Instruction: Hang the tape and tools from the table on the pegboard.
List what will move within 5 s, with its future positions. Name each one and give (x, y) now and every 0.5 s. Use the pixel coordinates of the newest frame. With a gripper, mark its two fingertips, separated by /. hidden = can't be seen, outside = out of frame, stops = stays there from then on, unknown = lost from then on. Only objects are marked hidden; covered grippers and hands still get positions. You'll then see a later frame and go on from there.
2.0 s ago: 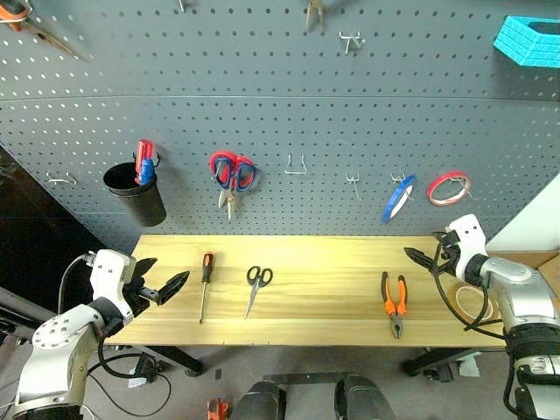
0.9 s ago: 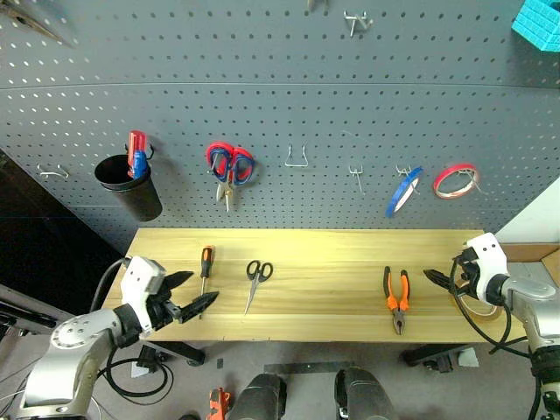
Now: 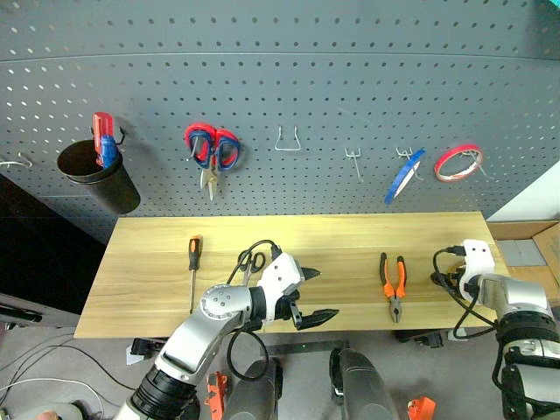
yellow tape roll: (464, 272) (458, 269) (384, 213) (353, 190) (336, 177) (330, 172) (324, 167) (319, 165) (320, 165) (327, 166) (340, 165)
orange-handled pliers: (393, 286) (397, 287) (382, 277) (380, 281) (378, 281) (377, 278) (376, 276) (375, 274) (356, 263) (278, 204) (257, 92)
black-handled scissors: (248, 274) (250, 273) (235, 283) (237, 288) (235, 289) (233, 286) (230, 283) (229, 281) (230, 281) (236, 278) (242, 275)
black and orange screwdriver: (193, 268) (196, 267) (182, 276) (183, 281) (181, 284) (178, 282) (176, 281) (176, 279) (176, 278) (180, 275) (187, 271)
left gripper: (321, 272)/(339, 311) (318, 247)/(337, 281) (303, 212)/(326, 241) (288, 207)/(314, 234) (281, 213)/(308, 238) (278, 232)/(303, 259) (275, 251)/(298, 279) (273, 258)/(296, 286) (262, 247)/(288, 274) (227, 208)/(261, 227) (214, 200)/(255, 214)
right gripper: (432, 276)/(455, 273) (437, 273)/(448, 272) (367, 238)/(376, 228) (338, 214)/(348, 205) (328, 212)/(342, 204) (342, 238)/(362, 231) (355, 264)/(382, 257) (364, 274)/(389, 271) (349, 272)/(364, 264) (272, 226)/(290, 202) (247, 116)/(274, 106)

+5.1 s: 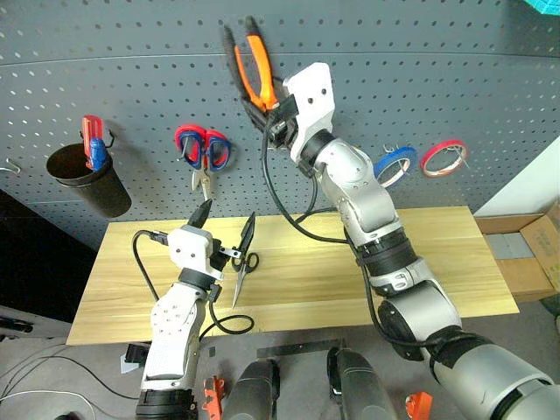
orange-handled pliers: (255, 77) (261, 88) (266, 115) (277, 128) (276, 127) (277, 128) (276, 133) (276, 133) (282, 132) stops
black-handled scissors: (242, 275) (242, 275) (241, 275) (242, 275) (242, 275) (244, 275) (243, 277) (237, 270) (221, 211) (204, 177) (211, 181)
left gripper: (212, 199)/(255, 212) (211, 194)/(255, 208) (208, 196)/(251, 209) (206, 219)/(247, 227) (202, 261)/(245, 265) (218, 277)/(251, 282) (224, 280)/(246, 282) (229, 273)/(236, 273) (215, 225)/(223, 226) (201, 196)/(210, 198) (206, 200)/(215, 202)
right gripper: (243, 102)/(272, 93) (250, 111)/(279, 97) (254, 133)/(282, 118) (268, 143)/(310, 114) (289, 249)/(314, 216) (294, 301)/(311, 269) (296, 302)/(312, 271) (291, 294)/(307, 262) (257, 270)/(268, 226) (241, 220)/(261, 181) (239, 220)/(259, 178)

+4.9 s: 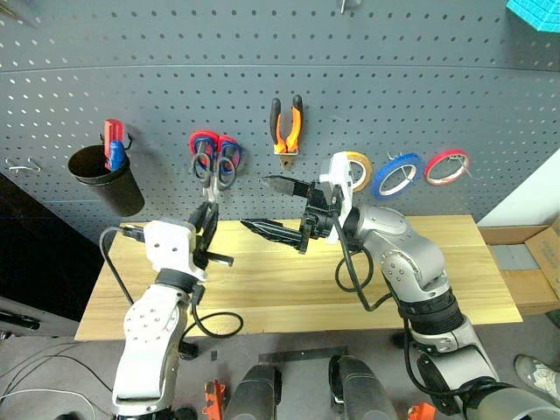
black-handled scissors: (213, 182) (202, 178) (205, 184) (204, 209) (207, 192) (205, 184) (204, 174) (210, 172) stops
left gripper: (208, 201)/(218, 203) (198, 193)/(208, 195) (205, 188)/(213, 190) (205, 214)/(213, 216) (208, 200)/(216, 202) (207, 193)/(215, 195) (205, 185)/(213, 186) (208, 184)/(218, 186) (180, 215)/(213, 218) (161, 249)/(199, 254) (171, 268)/(202, 271)
right gripper: (240, 220)/(260, 178) (238, 216)/(258, 175) (236, 206)/(260, 167) (238, 212)/(260, 172) (235, 210)/(256, 168) (236, 215)/(258, 173) (237, 216)/(260, 175) (240, 207)/(264, 169) (243, 218)/(266, 177) (242, 248)/(258, 204) (246, 261)/(259, 217)

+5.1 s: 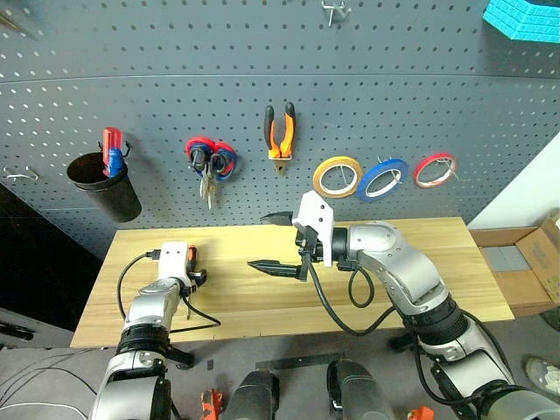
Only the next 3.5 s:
yellow tape roll: (338, 177) (338, 177) (342, 178) (349, 179) (349, 179) (347, 178) stops
orange-handled pliers: (280, 138) (280, 138) (285, 139) (294, 139) (293, 140) (290, 139) stops
black-handled scissors: (207, 170) (206, 170) (211, 169) (219, 168) (218, 168) (215, 168) stops
black and orange screwdriver: (191, 276) (183, 273) (141, 231) (61, 135) (39, 91) (74, 121) (98, 156) (95, 157)
left gripper: (175, 271)/(204, 273) (176, 269)/(192, 270) (139, 227)/(148, 227) (56, 127)/(69, 126) (27, 80)/(45, 78) (57, 107)/(88, 105) (91, 145)/(147, 152) (166, 248)/(201, 258)
right gripper: (247, 262)/(260, 219) (241, 257)/(255, 211) (230, 254)/(242, 203) (217, 235)/(229, 184) (215, 208)/(235, 164) (221, 217)/(240, 173) (254, 231)/(271, 189) (343, 247)/(368, 231)

